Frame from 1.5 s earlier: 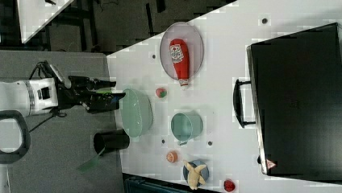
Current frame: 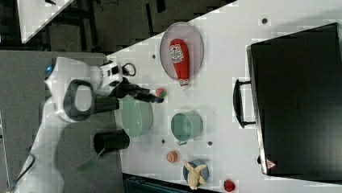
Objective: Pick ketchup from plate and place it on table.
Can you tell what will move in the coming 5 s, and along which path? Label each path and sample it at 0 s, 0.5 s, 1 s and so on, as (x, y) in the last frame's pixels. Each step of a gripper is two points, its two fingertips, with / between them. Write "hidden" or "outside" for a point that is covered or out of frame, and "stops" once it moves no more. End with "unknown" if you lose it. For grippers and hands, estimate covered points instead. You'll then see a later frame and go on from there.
red plush ketchup bottle: (180, 61) (180, 61) (180, 61) (180, 61) (177, 60) (172, 59) (164, 60) (150, 64) (158, 78) (179, 96) (200, 114)
black robot gripper: (163, 100)/(150, 91) (173, 84)/(160, 79) (182, 73)/(169, 70) (188, 64)/(175, 64) (187, 61)/(173, 61) (184, 59)/(170, 59) (176, 61)/(161, 61) (163, 67)/(147, 67) (170, 81)/(154, 79) (188, 98)/(173, 94) (206, 116)/(192, 110)

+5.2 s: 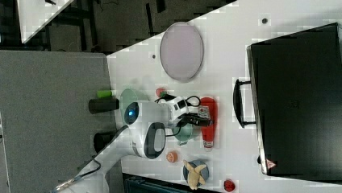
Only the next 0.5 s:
black robot gripper: (213, 123)/(200, 116) (187, 107)/(171, 97)

